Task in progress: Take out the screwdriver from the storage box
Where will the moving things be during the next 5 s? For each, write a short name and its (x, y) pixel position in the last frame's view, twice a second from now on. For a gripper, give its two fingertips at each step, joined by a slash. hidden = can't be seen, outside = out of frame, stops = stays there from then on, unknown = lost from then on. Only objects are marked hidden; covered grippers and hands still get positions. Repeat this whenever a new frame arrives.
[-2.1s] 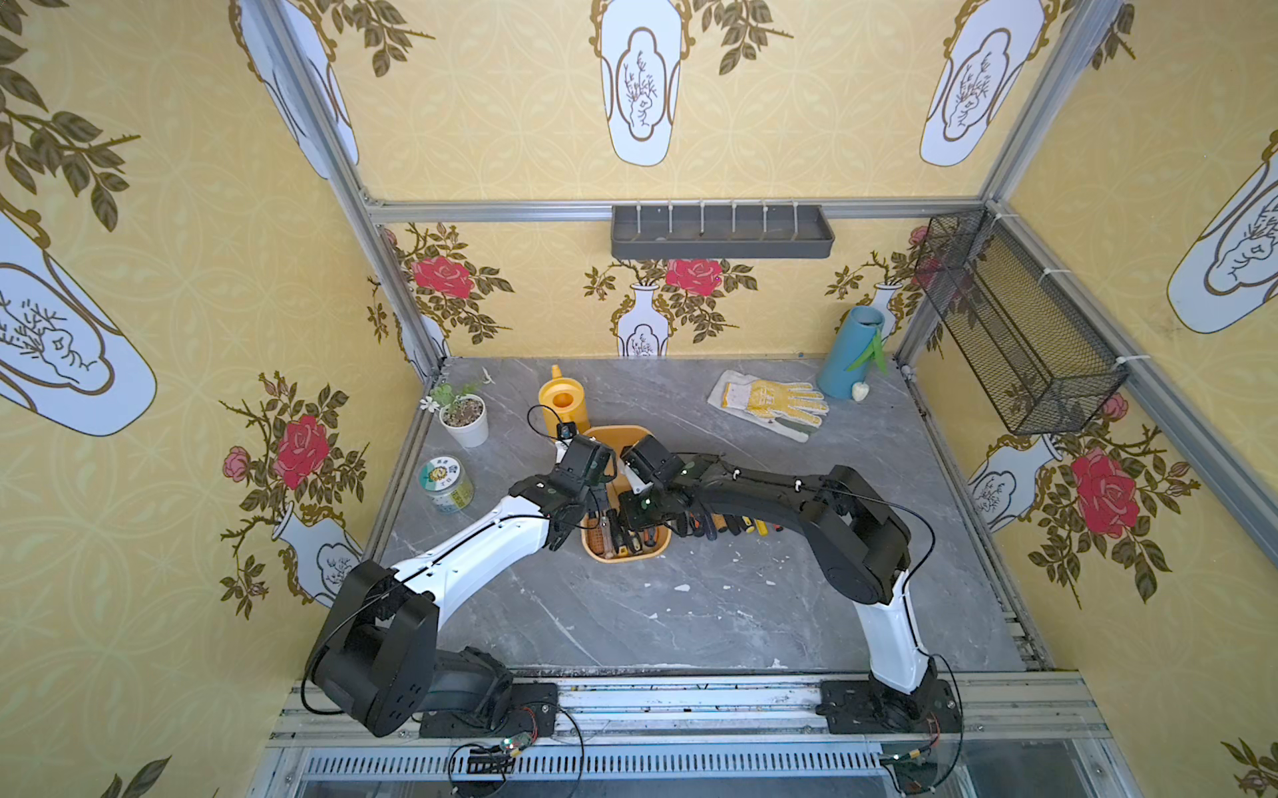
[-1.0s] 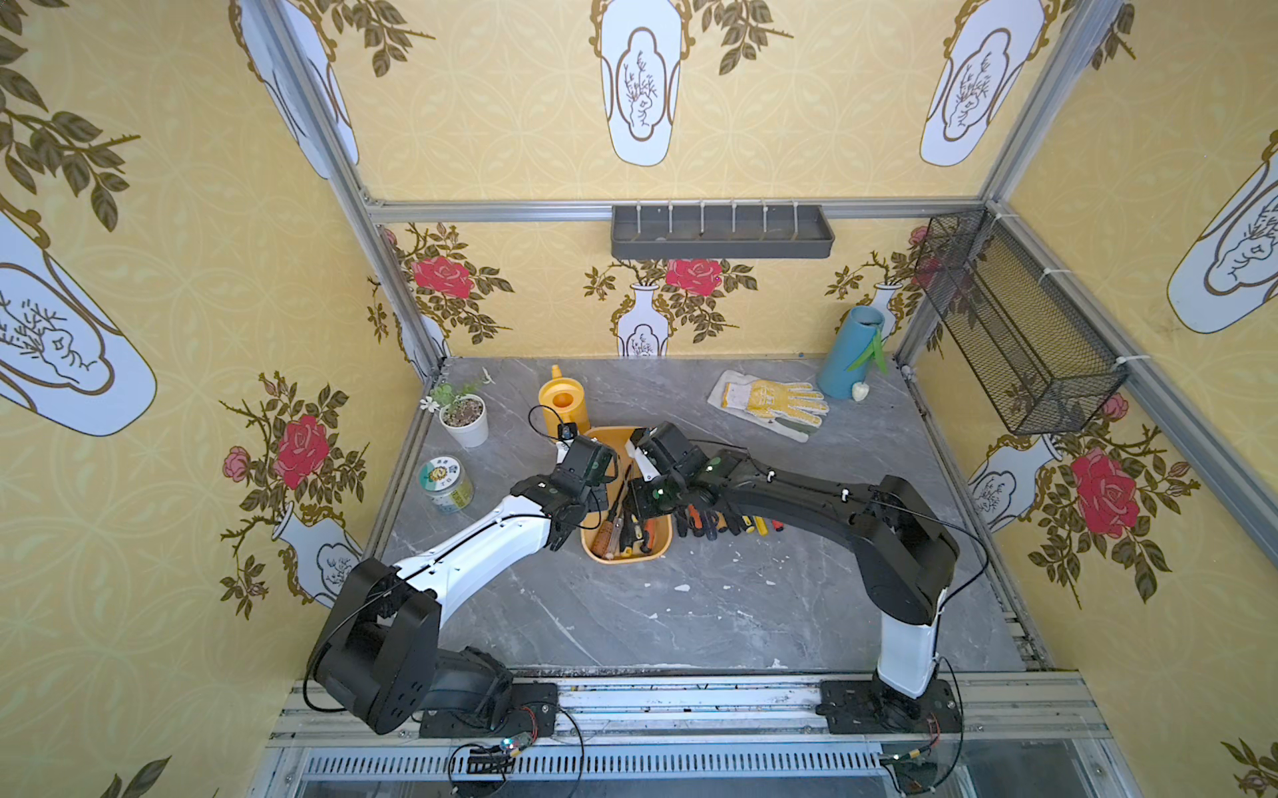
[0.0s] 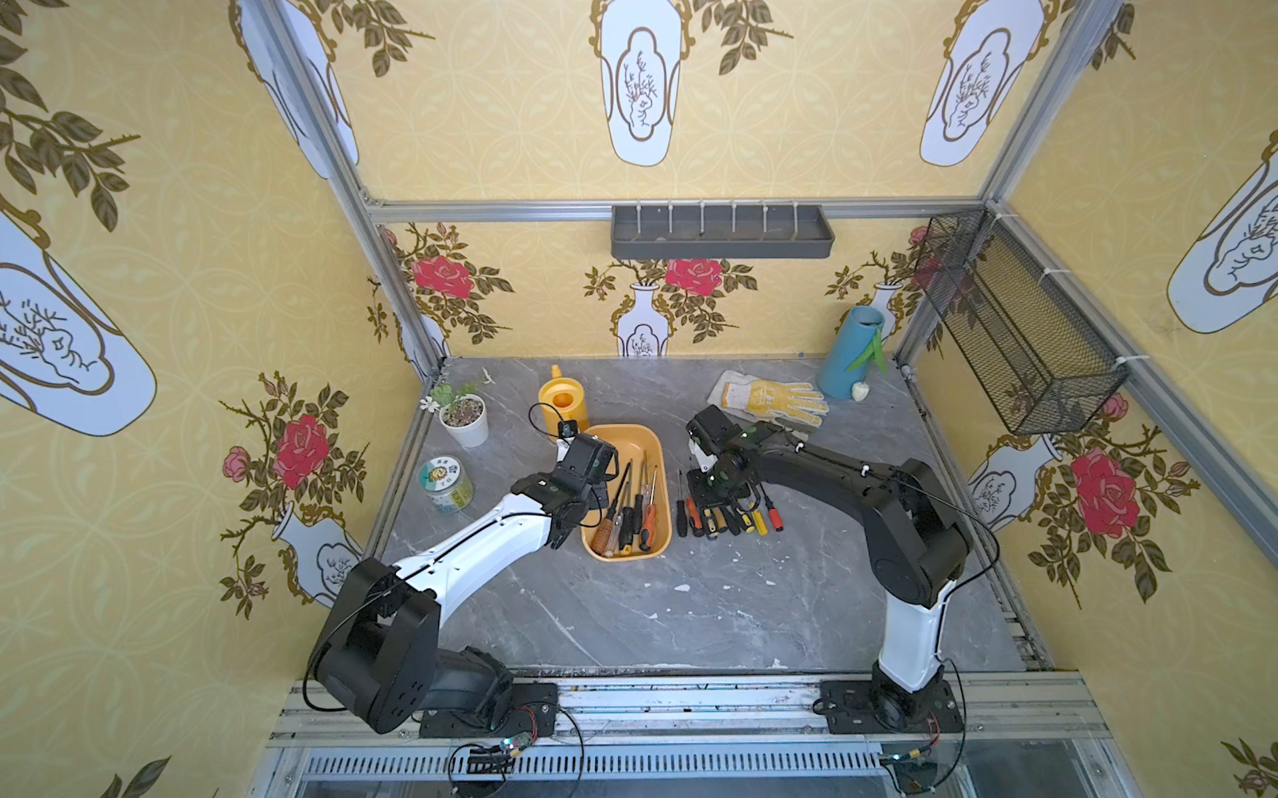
robot's right gripper: (698, 502)/(706, 500) (698, 505)/(706, 504) (693, 506)/(710, 502) (685, 491)/(708, 486) (653, 489)/(673, 484) (631, 507)/(644, 504) (624, 516)/(635, 514) (618, 517)/(629, 516) (618, 518)/(627, 517) (615, 512)/(624, 511) (618, 506)/(627, 505)

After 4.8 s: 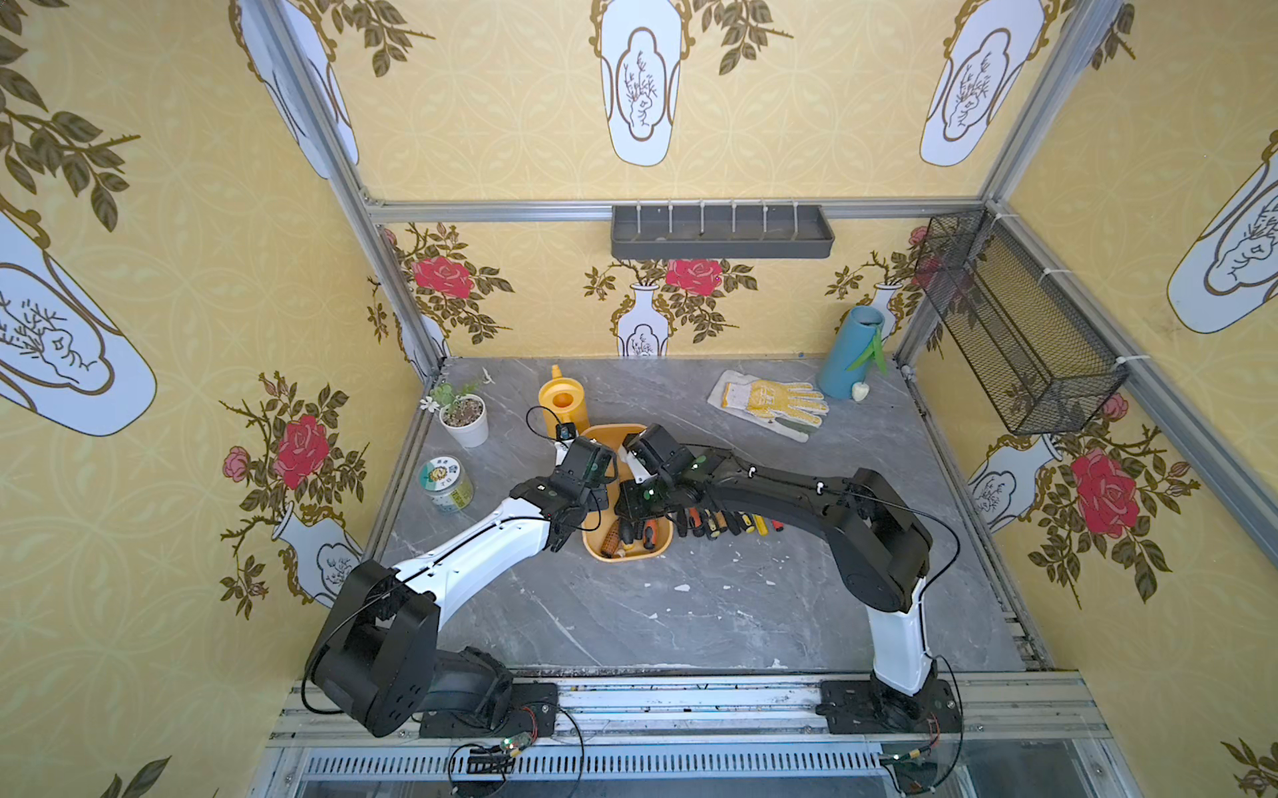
black and yellow screwdriver: (627, 509) (631, 501) (645, 485) (664, 472) (723, 469) (735, 489) (743, 501) (743, 501) (742, 502) (732, 506) (727, 509)
robot's right gripper: (615, 511)/(625, 509) (622, 502)/(631, 501) (630, 481)/(639, 480) (656, 473)/(665, 471) (717, 473)/(726, 471) (738, 494)/(748, 492) (739, 499)/(749, 497) (740, 502)/(750, 500) (739, 503)/(749, 501) (721, 504)/(731, 502) (716, 507)/(730, 504)

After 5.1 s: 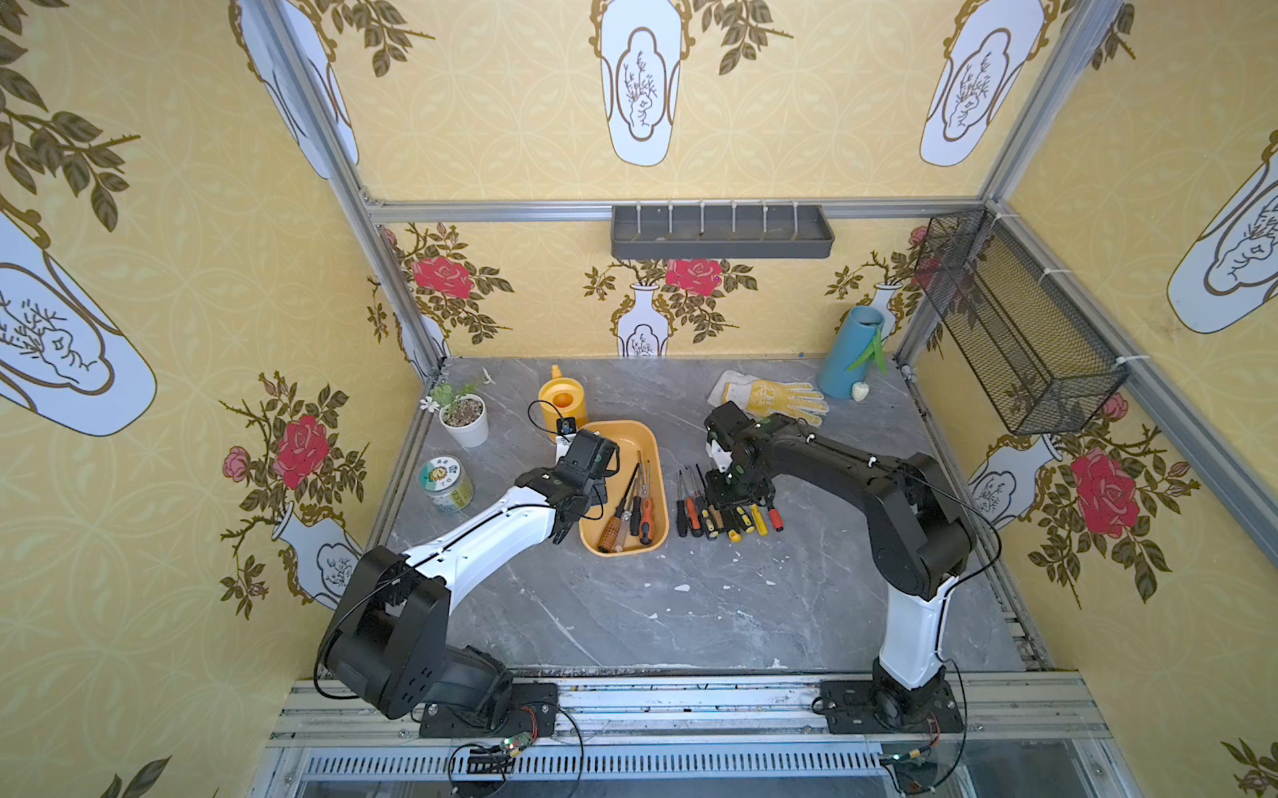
orange and black screwdriver: (647, 507) (647, 509) (651, 511) (649, 511) (647, 511) (645, 511) (644, 511) (643, 511) (643, 511) (641, 507) (663, 479)
robot's right gripper: (715, 507)/(731, 503) (715, 502)/(736, 497) (696, 479)/(718, 475) (644, 510)/(665, 504) (633, 514)/(654, 509) (630, 519)/(652, 515) (635, 519)/(647, 517) (635, 517)/(646, 514) (633, 519)/(644, 517) (631, 515)/(642, 513) (653, 478)/(664, 475)

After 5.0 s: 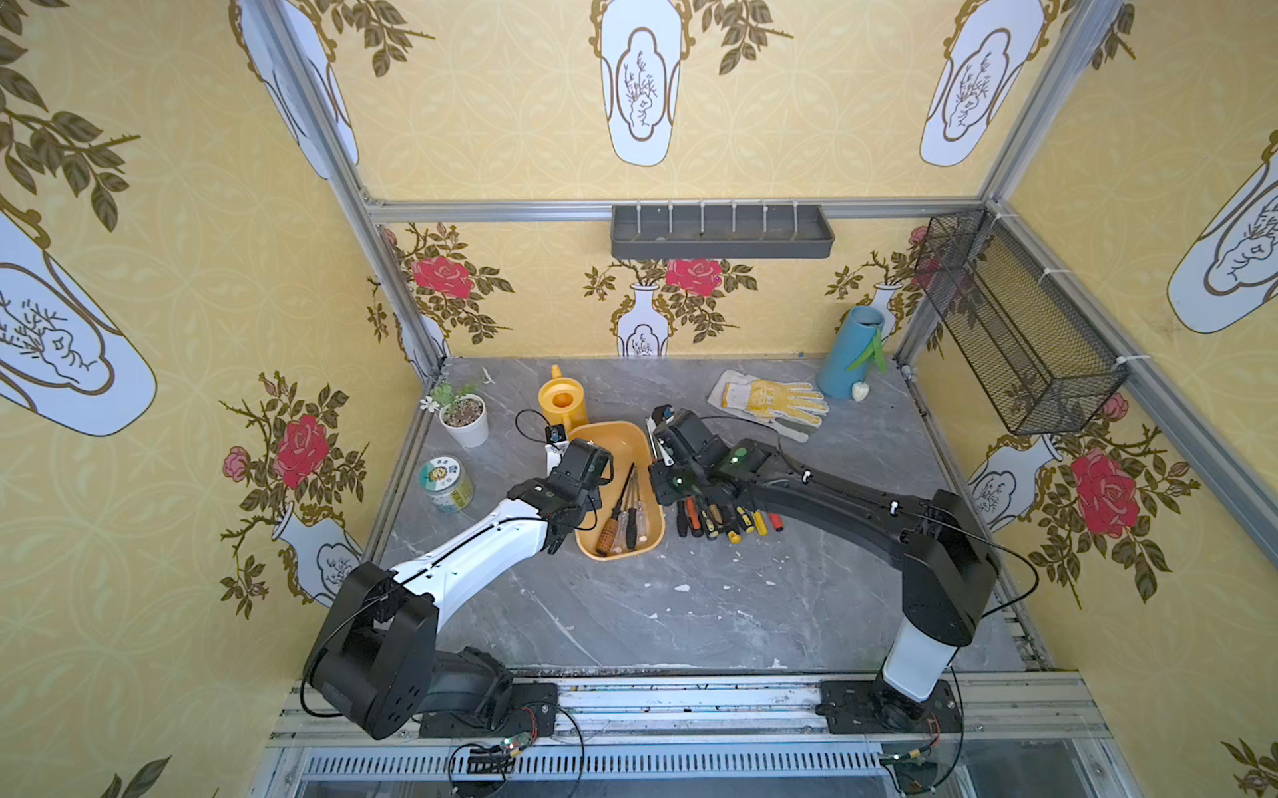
orange and black screwdriver: (663, 479) (715, 469) (745, 487) (748, 497) (750, 501) stops
robot's right gripper: (653, 478)/(664, 475) (719, 477)/(730, 473) (751, 494)/(761, 490) (745, 509)/(755, 505) (742, 512)/(755, 507) (740, 511)/(757, 505) (737, 496)/(757, 490) (709, 473)/(732, 467) (653, 488)/(675, 483) (614, 513)/(637, 511) (600, 519)/(621, 520)

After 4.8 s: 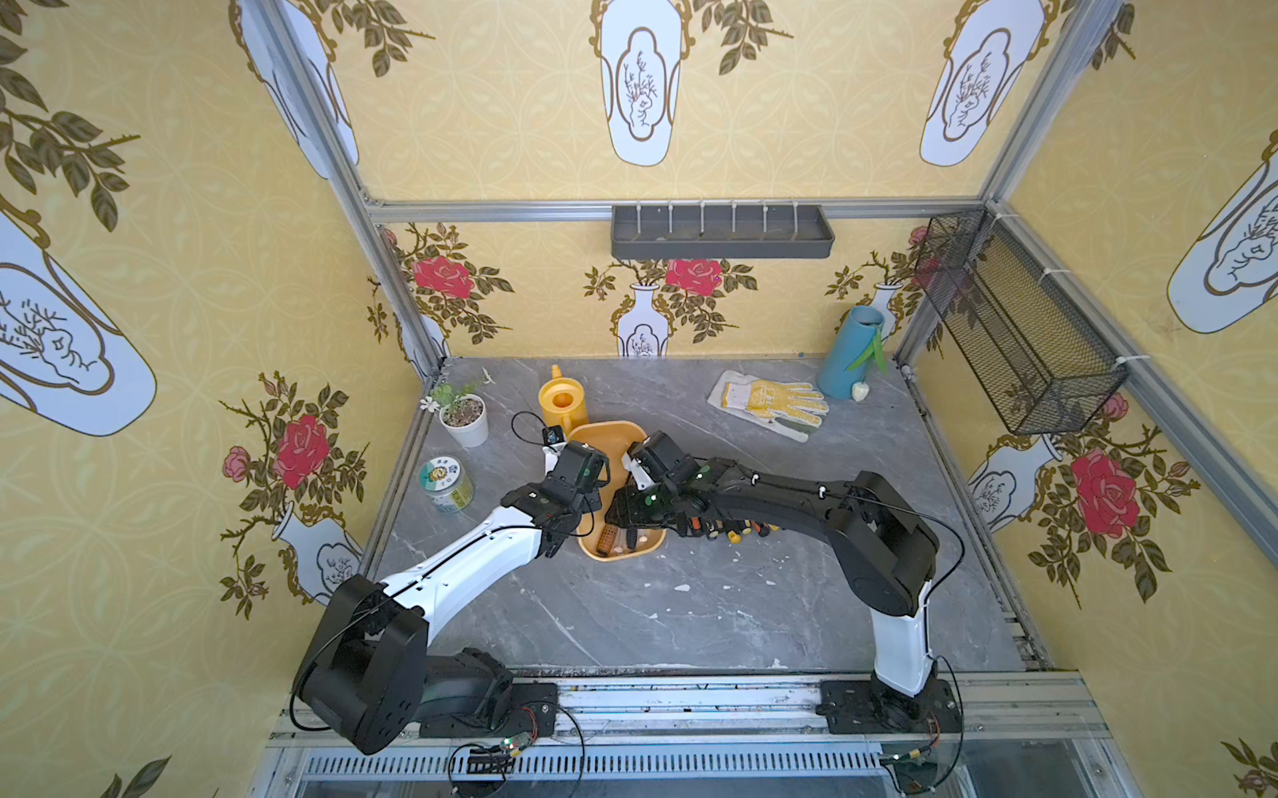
long brown-handled screwdriver: (615, 511) (613, 511) (607, 509) (606, 508) (606, 504) (617, 486) (645, 465) (669, 471) (673, 481) (667, 493) (665, 493)
robot's right gripper: (605, 520)/(627, 520) (598, 519)/(619, 522) (599, 521)/(616, 523) (599, 521)/(610, 522) (599, 521)/(609, 522) (602, 502)/(612, 503) (644, 469)/(655, 469) (671, 481)/(681, 480) (663, 497)/(673, 496) stops

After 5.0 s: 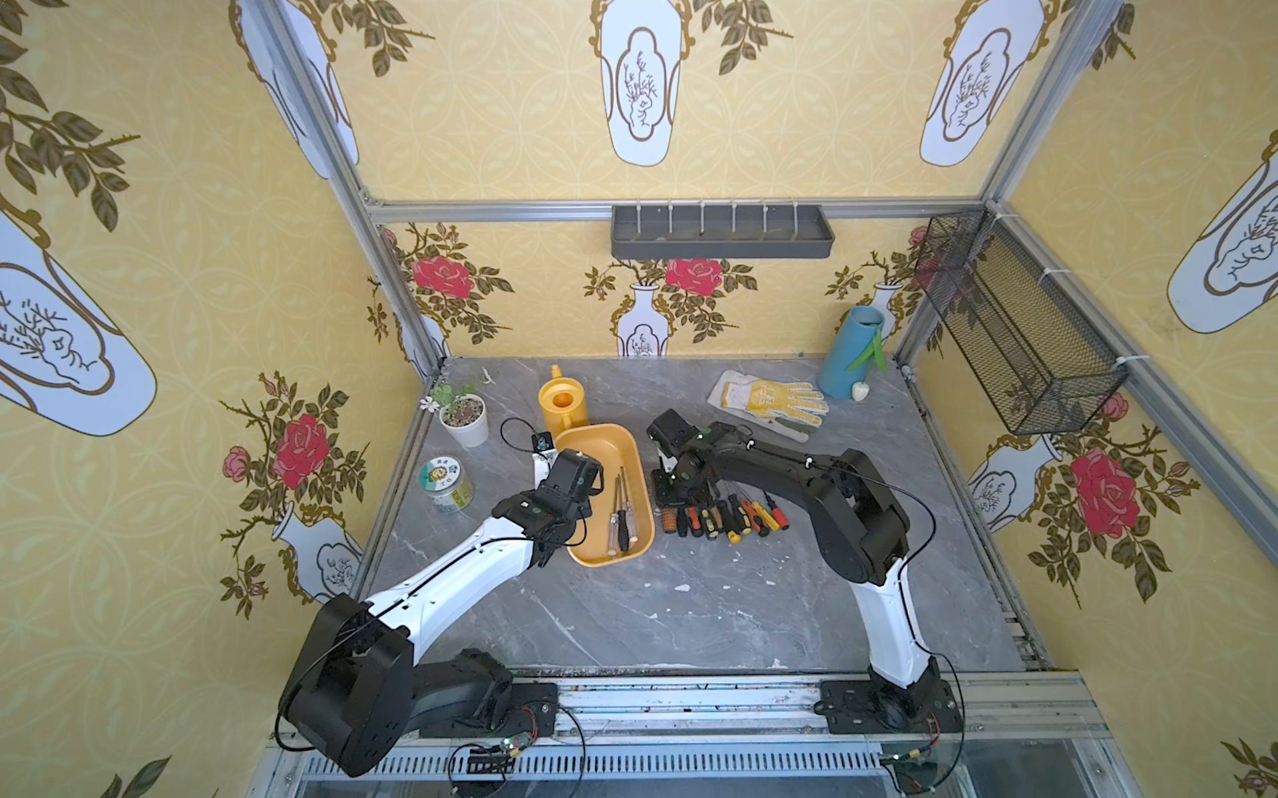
robot's right gripper: (660, 504)/(670, 503) (661, 507)/(672, 506) (657, 509)/(676, 507) (657, 497)/(678, 495) (643, 475)/(664, 472) (616, 507)/(636, 504) (608, 522)/(628, 519) (598, 525)/(617, 522) (604, 527)/(623, 524) (609, 524)/(624, 522) (620, 521)/(624, 521)

